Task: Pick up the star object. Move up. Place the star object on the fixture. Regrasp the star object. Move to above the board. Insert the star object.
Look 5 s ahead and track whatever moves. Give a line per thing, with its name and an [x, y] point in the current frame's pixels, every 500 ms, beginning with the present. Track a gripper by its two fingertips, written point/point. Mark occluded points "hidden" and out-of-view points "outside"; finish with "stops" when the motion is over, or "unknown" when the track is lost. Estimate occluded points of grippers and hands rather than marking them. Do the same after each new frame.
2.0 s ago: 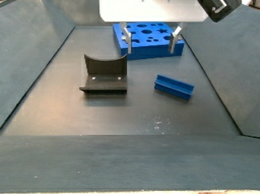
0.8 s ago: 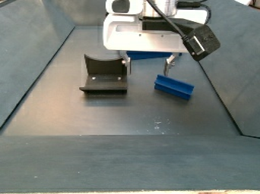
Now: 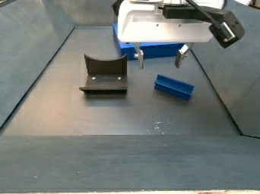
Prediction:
blue star peg: [174, 87] [174, 87] [174, 87] [174, 87] [174, 87] [174, 87] [173, 86] [174, 86] [175, 83] [177, 75] [179, 66]
gripper: [143, 67]/[174, 66] [146, 71]/[171, 63] [150, 77]/[168, 64] [156, 83]/[169, 68] [168, 86]/[179, 71] [168, 96]/[179, 80] [171, 91]/[175, 84] [170, 90]/[175, 83] [173, 90]/[177, 83] [174, 82]/[179, 75] [177, 70]/[182, 63]

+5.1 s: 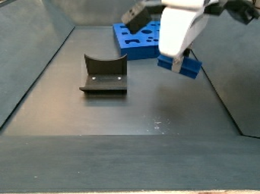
blue star peg: [180, 65] [185, 46] [187, 31] [173, 33] [156, 34] [142, 31] [130, 25] [120, 23] [110, 22] [108, 34] [105, 47]
gripper: [177, 67]/[182, 61] [182, 49]/[187, 43] [184, 33]/[190, 27] [163, 37]/[174, 34] [145, 38]/[159, 37] [130, 38]/[146, 38] [120, 27]/[136, 28] [111, 25]/[128, 24] [101, 25]/[118, 24] [96, 28]/[112, 27] [98, 52]/[113, 51]

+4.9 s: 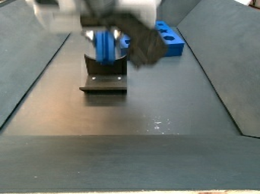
blue star peg: [105, 44] [106, 55] hidden [105, 69] stops
gripper: [98, 47]/[113, 47] [98, 67]/[111, 67] [92, 72]/[116, 71] [86, 58]/[118, 56] [82, 37]/[117, 35] [83, 11]/[118, 7] [85, 8]/[119, 3] [85, 9]/[119, 4] [85, 9]/[120, 5] [84, 6]/[121, 4] [84, 4]/[121, 3]

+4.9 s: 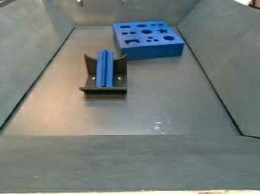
blue star peg: [105, 69] [105, 69] [105, 69] [105, 69] [105, 69] [105, 64] [101, 41] [96, 17] [92, 2] hidden hidden
gripper: [84, 4]/[121, 4] [86, 13]/[122, 11] [91, 40]/[124, 37] [92, 57]/[123, 54] [92, 66]/[121, 64] [99, 62]/[112, 61] [95, 37]/[108, 36] [89, 10]/[104, 9] outside outside outside

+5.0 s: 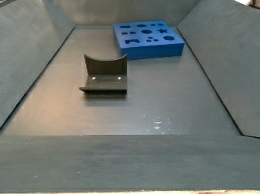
blue star peg: hidden hidden hidden hidden hidden hidden hidden [155, 1] [157, 5] [159, 12] [161, 17]
gripper: outside outside outside outside outside outside outside outside [153, 1]/[162, 1] [153, 8]/[163, 8] [157, 12]/[166, 12]

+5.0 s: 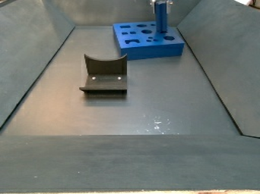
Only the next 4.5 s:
blue star peg: [161, 17] [165, 17] [165, 17] [162, 17] [159, 18] [158, 21] [157, 24] [157, 27] [158, 28] [159, 29]
blue board with shaped holes: [148, 40] [148, 40] [148, 40] [146, 39] [145, 39] [143, 39] stops
gripper: [157, 12]/[166, 12] [161, 12]/[170, 12] [160, 12]/[169, 12] [154, 12]/[163, 12] [154, 15]/[164, 15] [155, 18]/[164, 19] [155, 21]/[163, 23] [153, 22]/[162, 24] [154, 23]/[162, 26] [157, 25]/[165, 27]

